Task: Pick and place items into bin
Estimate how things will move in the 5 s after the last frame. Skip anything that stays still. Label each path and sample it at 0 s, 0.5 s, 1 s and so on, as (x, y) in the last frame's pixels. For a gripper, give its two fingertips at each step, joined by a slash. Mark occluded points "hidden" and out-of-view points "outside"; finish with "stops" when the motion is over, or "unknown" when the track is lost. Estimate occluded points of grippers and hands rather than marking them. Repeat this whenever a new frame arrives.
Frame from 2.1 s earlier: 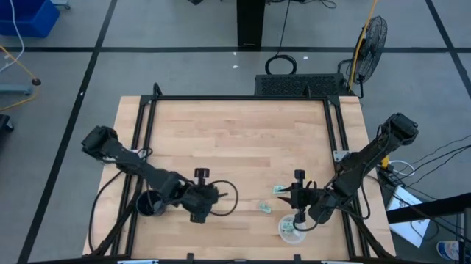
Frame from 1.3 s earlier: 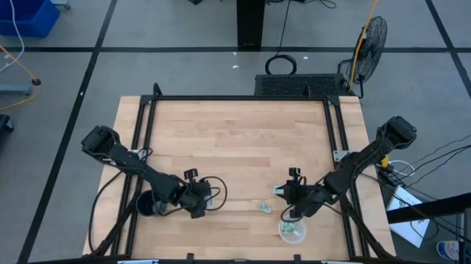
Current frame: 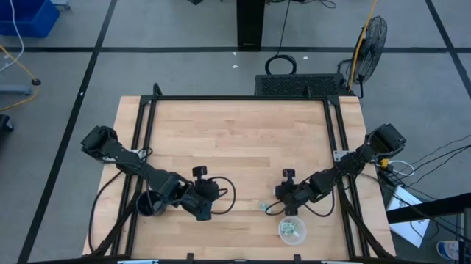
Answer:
mint green packet: (265, 208) (265, 208) (265, 208) (265, 208) (265, 208) (265, 208) (265, 208) (265, 208) (265, 207) (256, 205) (226, 201)
robot's left gripper: (216, 188)/(217, 194) (216, 188)/(217, 194) (216, 188)/(217, 194) (217, 188)/(217, 194) (232, 193)/(232, 200) (259, 202)/(258, 208) (263, 200)/(263, 205) (263, 198)/(263, 205) (262, 199)/(261, 207) (260, 203)/(260, 203) (215, 189)/(215, 189)
robot's right gripper: (278, 191)/(278, 189) (272, 198)/(272, 198) (289, 224)/(289, 224) (289, 231)/(289, 228) (285, 235)/(284, 231) (283, 234)/(282, 230) stops

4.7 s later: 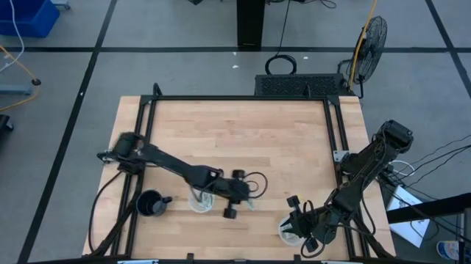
mint green packet: (249, 204) (210, 199) (208, 199) stops
robot's left gripper: (248, 199)/(248, 199) (200, 195)/(200, 195) (196, 196)/(197, 199) (198, 200)/(199, 204) (194, 188)/(195, 192) (175, 160)/(174, 165) (177, 161)/(177, 165) (172, 154)/(171, 158) (185, 161)/(185, 165) (188, 152)/(188, 156) (189, 151)/(189, 155)
robot's right gripper: (282, 231)/(281, 227) (282, 231)/(281, 227) (282, 231)/(281, 227) (281, 232)/(280, 228) (289, 216)/(287, 211) (299, 194)/(298, 190) (307, 183)/(305, 179) (310, 179)/(308, 176) (308, 174)/(307, 170) (307, 167)/(306, 163) (306, 166)/(305, 163)

